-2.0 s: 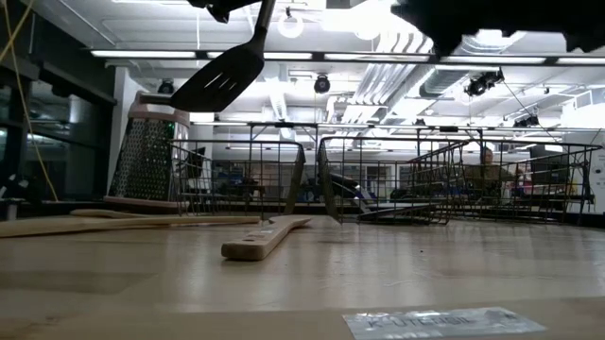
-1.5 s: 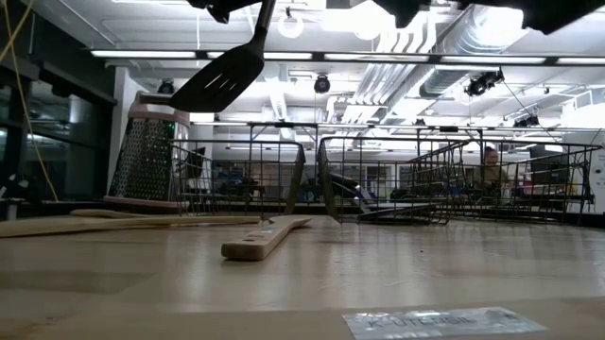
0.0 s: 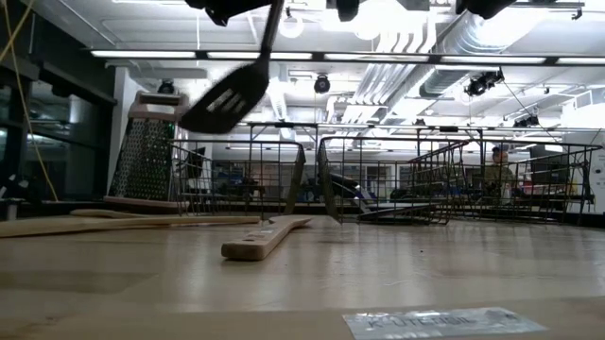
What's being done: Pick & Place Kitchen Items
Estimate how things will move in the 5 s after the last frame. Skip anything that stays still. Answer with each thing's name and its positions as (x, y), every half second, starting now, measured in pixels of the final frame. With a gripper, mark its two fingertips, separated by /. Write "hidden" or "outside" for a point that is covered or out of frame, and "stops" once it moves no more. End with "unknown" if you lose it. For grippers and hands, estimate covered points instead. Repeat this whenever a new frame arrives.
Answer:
black slotted spatula: (240, 76) (314, 82) (376, 93) (384, 116) (381, 116) (386, 96) (388, 66) (389, 27) (388, 8) hidden (352, 2)
robot's left gripper: outside outside (268, 3)/outside (267, 7)/outside (267, 9)/outside (274, 7)/outside (309, 19)/(312, 6) outside outside (332, 15)/outside (327, 8)/outside
robot's right gripper: outside outside (354, 24)/(358, 24) (365, 58)/(369, 58) (358, 63)/(361, 63) (368, 45)/(367, 46) (376, 9)/(374, 11) outside outside outside outside

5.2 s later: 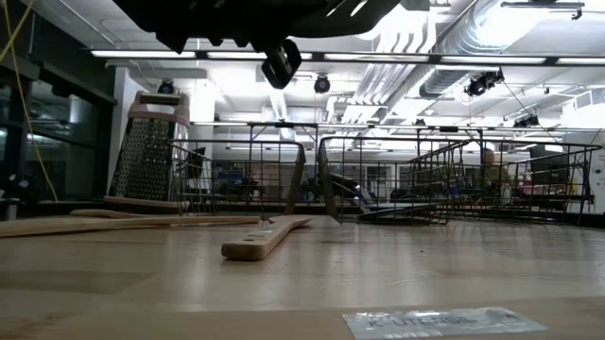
black slotted spatula: (357, 4) (358, 14) (359, 25) (359, 36) (341, 24) (329, 24) (326, 26) (325, 29) (326, 31) (354, 40) (388, 52)
robot's left gripper: (323, 2)/outside outside (335, 25)/(335, 24) (340, 55)/(340, 54) (324, 44)/(324, 44) (317, 43)/(318, 43) (314, 47)/(314, 46) (314, 49)/(314, 48) (314, 50)/(314, 50) (313, 56)/(322, 54) (301, 57)/(311, 52)
robot's right gripper: outside outside outside (403, 7)/(397, 33) outside/(398, 19) outside outside outside outside outside outside

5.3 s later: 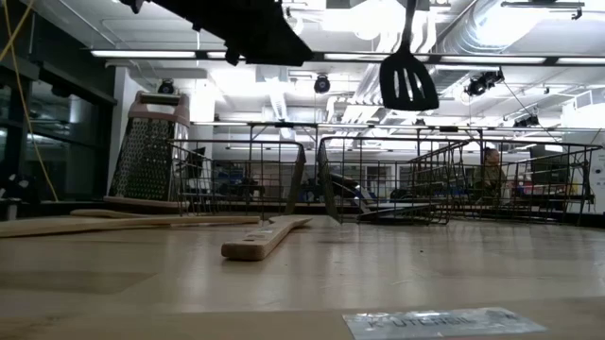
black slotted spatula: (408, 59) (393, 83) (378, 107) (376, 134) (378, 162) (379, 174) (378, 185) (376, 190) stops
robot's left gripper: (303, 60)/(312, 53) (278, 59)/(286, 52) (271, 73)/(278, 67) (271, 73)/(279, 66) (271, 74)/(279, 66) (271, 74)/(279, 66) (271, 74)/(279, 67) (271, 74)/(278, 67) (269, 78)/(276, 71) (263, 88)/(270, 82) (254, 102)/(260, 95)
robot's right gripper: outside (377, 6)/(380, 9) (347, 56)/(350, 57) (338, 99)/(341, 101) (336, 127)/(339, 129) (341, 136)/(345, 137) (340, 163)/(343, 164) (338, 172)/(344, 173) (342, 161)/(354, 164) (360, 130)/(371, 134) (390, 90)/(400, 96)

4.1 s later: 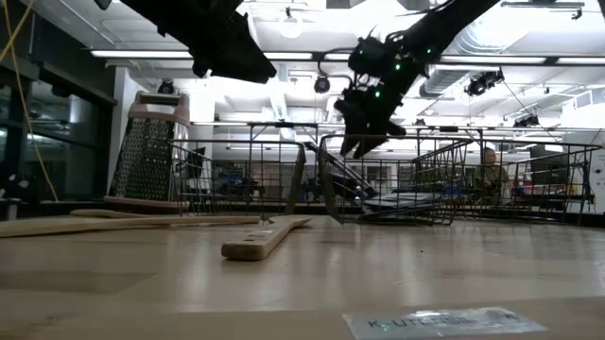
black wire basket: (238, 178) (238, 178) (238, 178) (238, 178) (238, 178) (238, 178) (238, 178) (239, 178) (249, 178) stops
robot's left gripper: (269, 79)/(276, 72) (260, 92)/(267, 86) (250, 107)/(256, 100) (190, 149)/(194, 149) (149, 161)/(144, 167) (143, 181)/(126, 188) (162, 197)/(142, 207) (170, 210)/(149, 220) (166, 219)/(144, 225) (151, 224)/(140, 225) (147, 224)/(136, 226)
robot's right gripper: (343, 154)/(355, 157) (369, 124)/(379, 128) (395, 89)/(404, 94) (420, 79)/(425, 88) (431, 59)/(429, 68) (431, 47)/(427, 58) (429, 42)/(426, 55) (438, 32)/(432, 47) stops

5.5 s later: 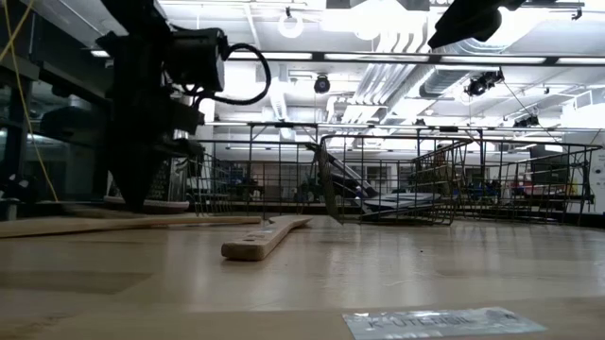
wooden spoon: (121, 213) (121, 214) (120, 215) (120, 215) (119, 215) (118, 215) (117, 207) (117, 186) (115, 170) (111, 161) (117, 141)
robot's left gripper: (137, 209)/(137, 209) (125, 206)/(116, 206) (156, 214)/(118, 219) (123, 243)/(92, 244) (116, 243)/(102, 243) (130, 227)/(117, 227) (138, 216)/(125, 216) (158, 186)/(146, 185) (144, 173)/(131, 172) (126, 171)/(111, 169) (164, 136)/(151, 135)
robot's right gripper: (437, 32)/(431, 46) (438, 32)/(432, 47) (438, 32)/(432, 47) (439, 30)/(432, 46) (448, 22)/(439, 39) stops

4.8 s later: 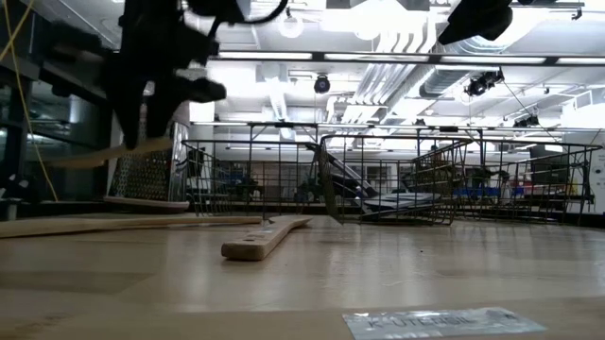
wooden spoon: (108, 155) (131, 119) (161, 99) (200, 89) (240, 75) (255, 95) (253, 133) (253, 162) (260, 172) (261, 199) (263, 204)
robot's left gripper: (149, 154)/(136, 153) (174, 111)/(161, 109) (200, 87)/(189, 87) (242, 73)/(234, 75) (283, 54)/(276, 59) (285, 90)/(279, 94) (282, 138)/(276, 142) (277, 164)/(271, 167) (284, 167)/(277, 170) (290, 167)/(278, 171) (278, 137)/(270, 141)

